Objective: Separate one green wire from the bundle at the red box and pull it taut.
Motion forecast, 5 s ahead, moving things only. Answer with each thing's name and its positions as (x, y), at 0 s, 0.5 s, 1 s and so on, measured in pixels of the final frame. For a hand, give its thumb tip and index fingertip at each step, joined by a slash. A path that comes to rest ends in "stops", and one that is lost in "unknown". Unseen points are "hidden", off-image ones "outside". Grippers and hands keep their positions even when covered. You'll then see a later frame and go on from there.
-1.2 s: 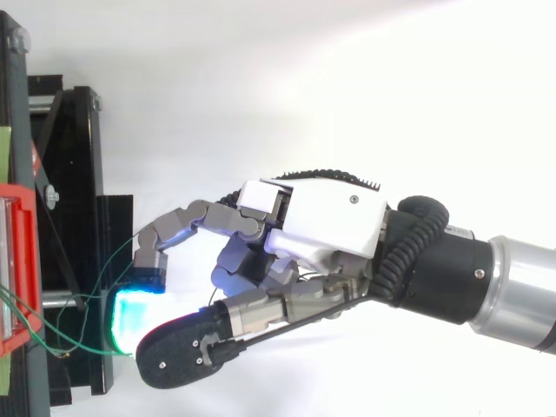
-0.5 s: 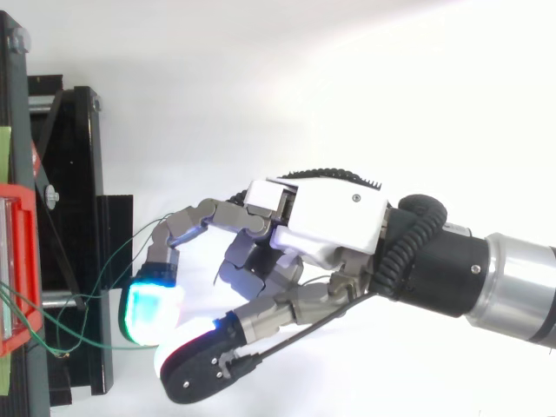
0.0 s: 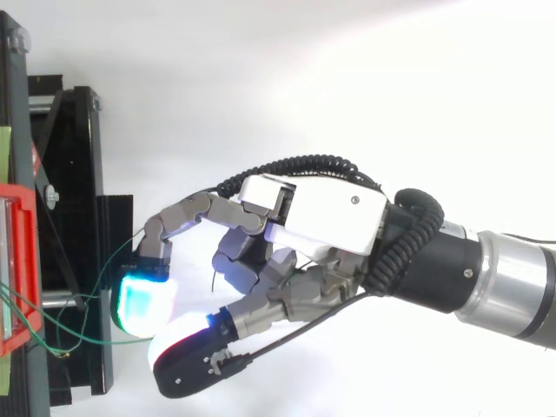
green wire: (75, 334) (73, 345) (71, 345) (68, 340) (71, 331) (74, 317) (76, 306) (76, 309) (76, 311) (76, 316) (76, 320)
five-fingered robot hand: (152, 366)/(140, 336) (147, 393)/(144, 360) (140, 394)/(140, 361) (132, 388)/(136, 358) (137, 379)/(142, 353) (142, 364)/(153, 342) (146, 351)/(160, 335) (148, 354)/(159, 339) (149, 356)/(157, 344) (152, 361)/(154, 350) (155, 365)/(150, 354)

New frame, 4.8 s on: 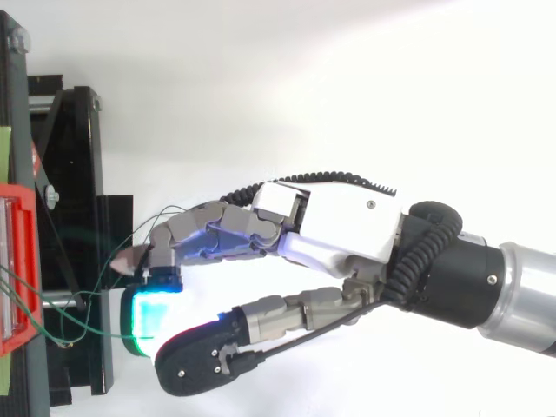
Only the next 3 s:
green wire: (76, 321) (76, 318) (76, 311) (76, 308) (89, 283) (89, 284) (86, 290)
five-fingered robot hand: (156, 366)/(150, 355) (155, 363)/(149, 352) (155, 354)/(149, 345) (155, 351)/(149, 341) (178, 317)/(179, 309) (175, 323)/(175, 312) (173, 332)/(172, 321)

